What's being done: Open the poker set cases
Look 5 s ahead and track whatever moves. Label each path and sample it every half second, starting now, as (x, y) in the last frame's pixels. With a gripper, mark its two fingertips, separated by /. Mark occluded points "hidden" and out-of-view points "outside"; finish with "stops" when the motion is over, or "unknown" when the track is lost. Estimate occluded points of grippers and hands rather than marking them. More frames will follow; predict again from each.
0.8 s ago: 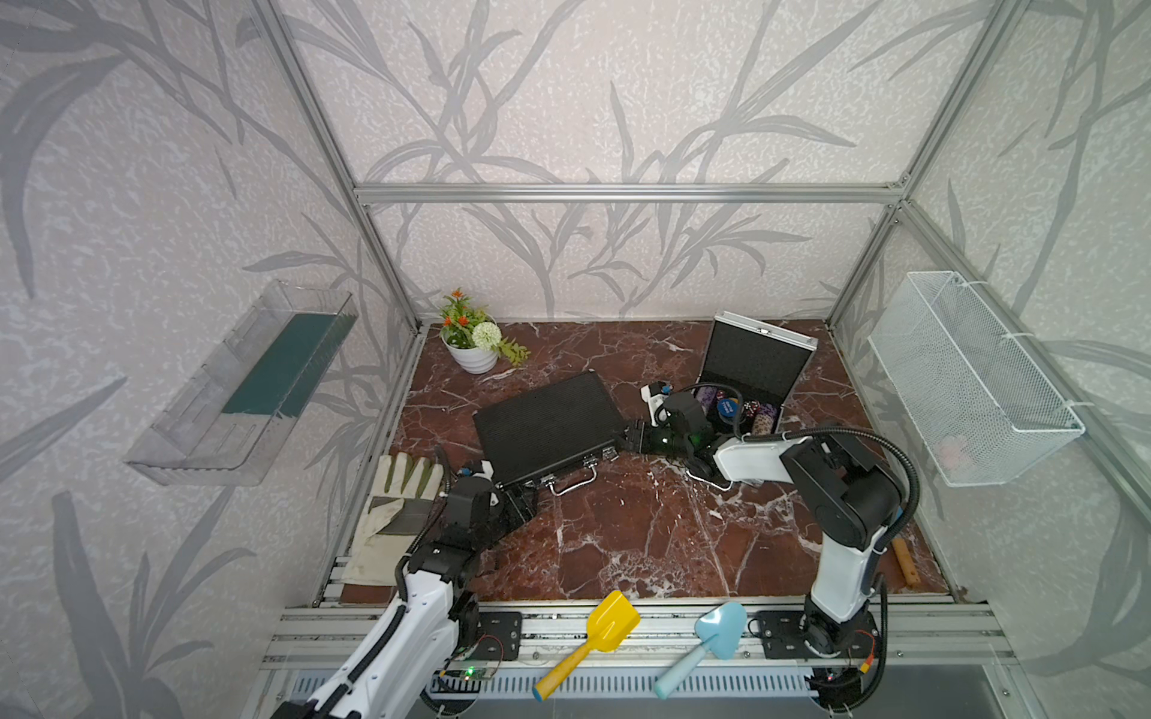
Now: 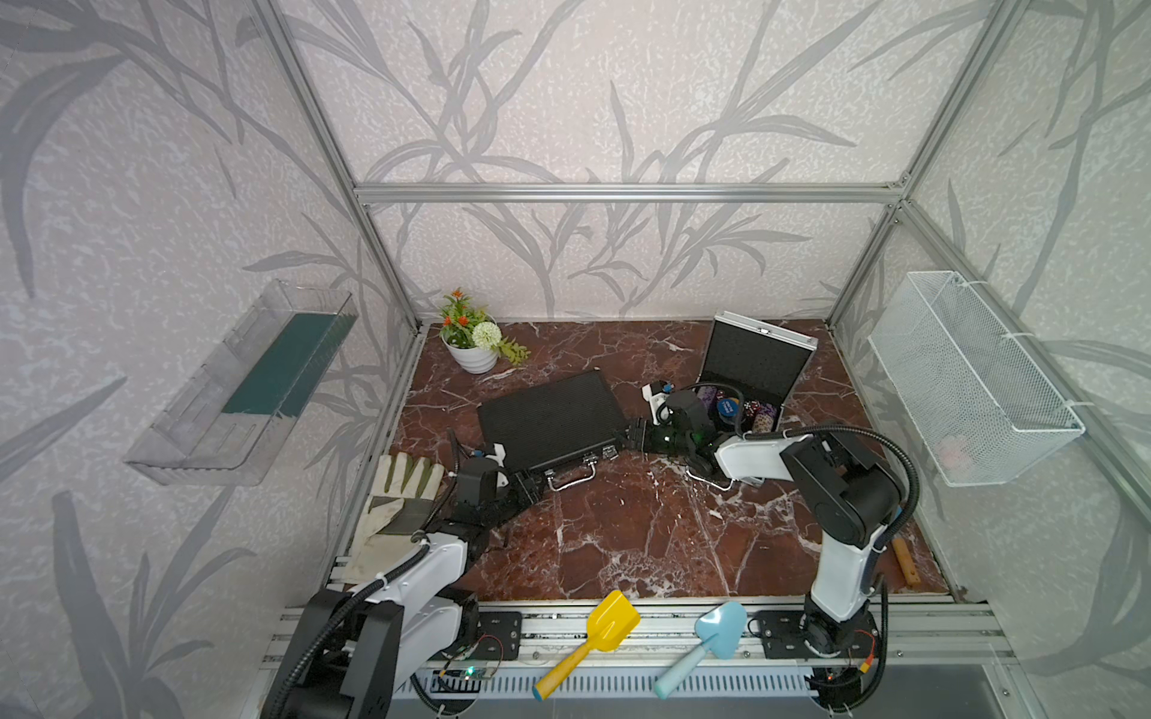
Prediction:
black poker set case: (552, 428) (552, 428) (552, 428) (552, 428) (552, 427) (552, 425) (554, 423) (553, 417) (547, 404) (542, 392) (541, 390)
left gripper: (543, 485)/(529, 473) (540, 485)/(525, 472) (536, 484)/(522, 471) (533, 482)/(519, 469) (528, 473)/(513, 459) (523, 460)/(507, 445) (517, 438)/(501, 421) (506, 407)/(491, 389) (497, 376)/(479, 358) (495, 372)/(481, 353) (502, 382)/(489, 364)
right gripper: (622, 444)/(626, 424) (623, 444)/(627, 424) (624, 444)/(627, 424) (624, 444)/(628, 424) (626, 442)/(629, 422) (624, 431)/(626, 411) (612, 403)/(615, 383) (599, 376)/(603, 355) (590, 345)/(591, 324) (584, 339)/(585, 319) (606, 352)/(607, 337)

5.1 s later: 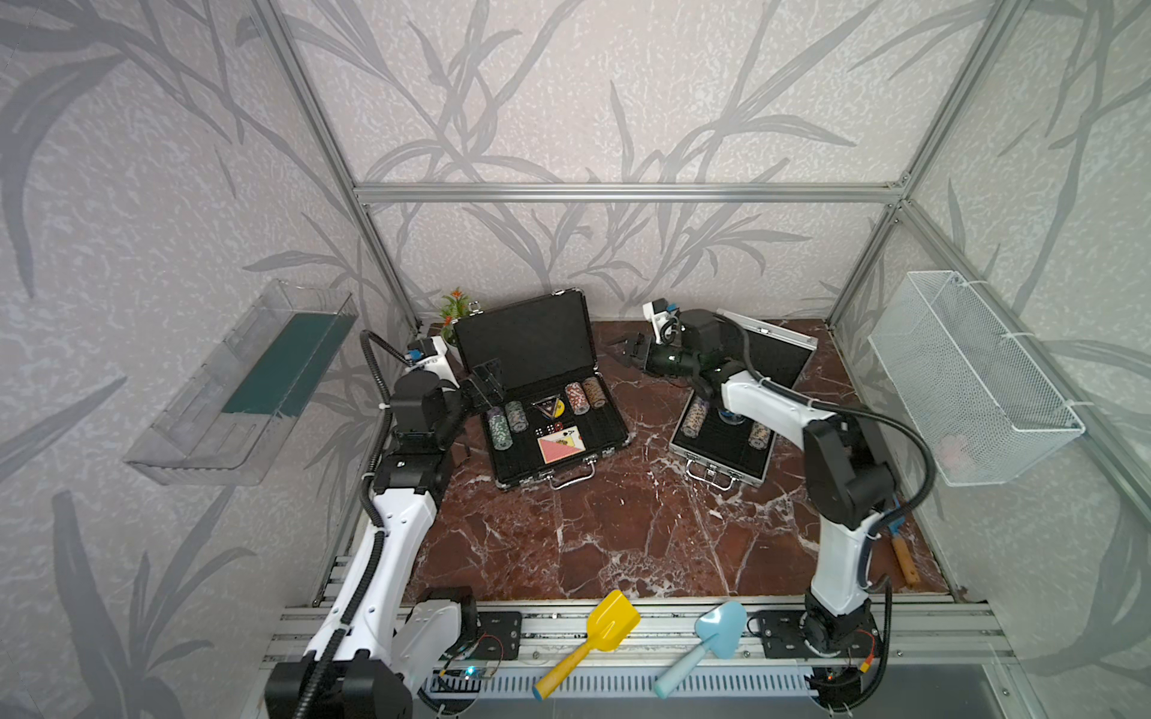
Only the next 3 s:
left gripper: (504, 385)/(491, 367) (478, 412)/(457, 406) stops
right gripper: (611, 356)/(613, 342) (714, 435)/(725, 421) (741, 439)/(757, 428) (742, 442)/(760, 431) (747, 435)/(766, 427) stops

